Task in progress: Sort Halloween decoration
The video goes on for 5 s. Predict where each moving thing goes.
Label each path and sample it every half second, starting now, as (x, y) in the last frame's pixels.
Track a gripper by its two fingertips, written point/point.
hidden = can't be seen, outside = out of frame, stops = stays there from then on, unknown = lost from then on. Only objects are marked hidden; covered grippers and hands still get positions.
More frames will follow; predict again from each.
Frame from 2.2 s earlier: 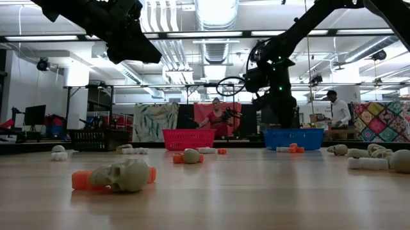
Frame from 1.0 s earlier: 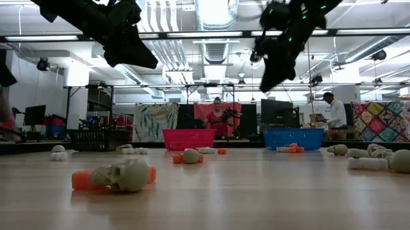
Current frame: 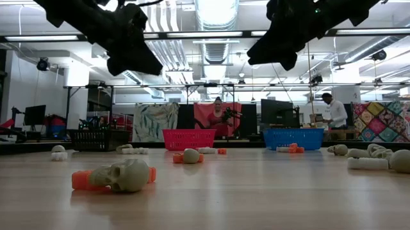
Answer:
small white bone: (142, 151) (142, 151) (142, 151) (142, 151) (142, 151) (142, 151) (142, 151) (147, 141) (143, 118) (117, 114) hidden
robot's left gripper: (160, 73)/(161, 70) (158, 93)/(157, 92) (151, 115)/(147, 117) (153, 130)/(149, 132) (147, 142)/(141, 145) (149, 146)/(141, 149) (146, 151)/(141, 153) (148, 146)/(148, 147) (149, 107)/(149, 107) (116, 114)/(116, 114) (107, 131)/(107, 131)

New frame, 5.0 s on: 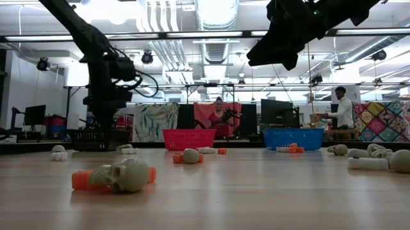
robot's left gripper: (107, 131)/(107, 131) (103, 141)/(103, 142) (103, 143)/(103, 144) (104, 141)/(105, 142) (103, 141)/(105, 142) (112, 128)/(115, 129) (132, 98)/(136, 97) (153, 70)/(155, 67) (162, 62)/(165, 57) stops
robot's right gripper: (248, 58)/(249, 63) (248, 58)/(249, 63) (248, 58)/(249, 63) (248, 58)/(249, 63) (248, 58)/(249, 63) (248, 58)/(249, 63) (246, 56)/(248, 62) (246, 57)/(249, 64) (238, 85)/(243, 91) (224, 114)/(230, 118) (219, 131)/(227, 132)

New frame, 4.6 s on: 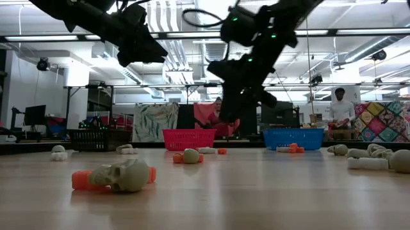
small orange bone: (222, 151) (222, 151) (222, 151) (222, 151) (222, 151) (221, 151) (220, 142) (232, 128) (267, 127) (295, 125) hidden
robot's right gripper: (222, 119)/(229, 122) (218, 132)/(226, 133) (220, 136)/(228, 137) (219, 142)/(228, 143) (222, 151)/(231, 152) (222, 156)/(228, 157) (220, 149)/(221, 149) (223, 114)/(223, 114) (278, 109)/(278, 109) (299, 126)/(299, 126) (299, 130)/(299, 130)

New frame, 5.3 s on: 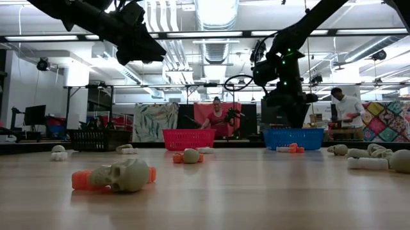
robot's left gripper: (162, 59)/(164, 54) (158, 66)/(160, 61) (138, 83)/(141, 77) (87, 104)/(89, 99) (63, 109)/(51, 106) (62, 124)/(52, 124) (55, 144)/(44, 147) (52, 149)/(40, 153) (59, 150)/(48, 154) (61, 154)/(50, 158) (58, 155)/(52, 157)
robot's right gripper: (296, 131)/(299, 130) (290, 117)/(295, 117) (262, 81)/(265, 82) (249, 66)/(252, 68) (248, 65)/(251, 66) (249, 66)/(251, 67) (252, 72)/(254, 73) stops

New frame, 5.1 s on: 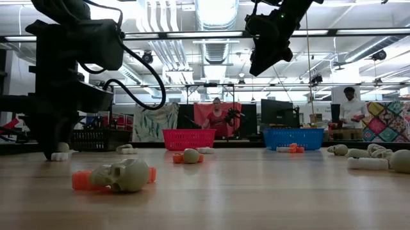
beige toy skull: (61, 149) (77, 150) (92, 151) (108, 151) (108, 152) (109, 152) (109, 151) (110, 148) (111, 146) (133, 108) (166, 97)
robot's left gripper: (58, 155)/(53, 157) (65, 150)/(62, 151) (79, 136)/(77, 137) (112, 123)/(109, 124) (119, 123)/(111, 127) (113, 129)/(121, 130) (104, 146)/(110, 151) (108, 153)/(112, 156) (114, 148)/(115, 149) (134, 109)/(135, 108) (172, 94)/(173, 93)
robot's right gripper: (252, 74)/(254, 75) (252, 74)/(254, 75) (252, 74)/(254, 75) (252, 74)/(255, 76) (252, 72)/(254, 74) (252, 71)/(254, 73) (252, 71)/(254, 73) (252, 71)/(254, 73) (252, 71)/(254, 73) (258, 66)/(259, 68) (259, 59)/(260, 61)

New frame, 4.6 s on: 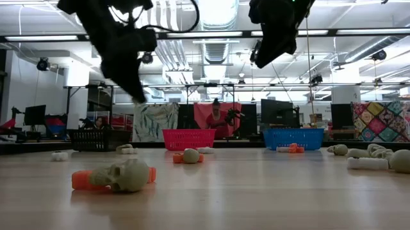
beige toy skull: (139, 99) (173, 96) (186, 113) hidden hidden hidden hidden hidden hidden hidden hidden
robot's left gripper: (143, 100)/(144, 100) (175, 97)/(176, 96) (188, 112)/(188, 112) (188, 130)/(188, 130) (189, 134)/(189, 135) (189, 134)/(189, 135) (188, 114)/(189, 113) (190, 89)/(191, 85) (180, 61)/(181, 56) (170, 61)/(171, 54) (166, 68)/(168, 62)
robot's right gripper: (258, 65)/(260, 67) (259, 59)/(260, 61) (259, 59)/(260, 62) (260, 60)/(261, 62) (259, 60)/(260, 62) (259, 60)/(260, 62) (259, 60)/(261, 63) (264, 73)/(266, 75) (250, 77)/(253, 80) (236, 93)/(238, 95) (219, 114)/(221, 115)

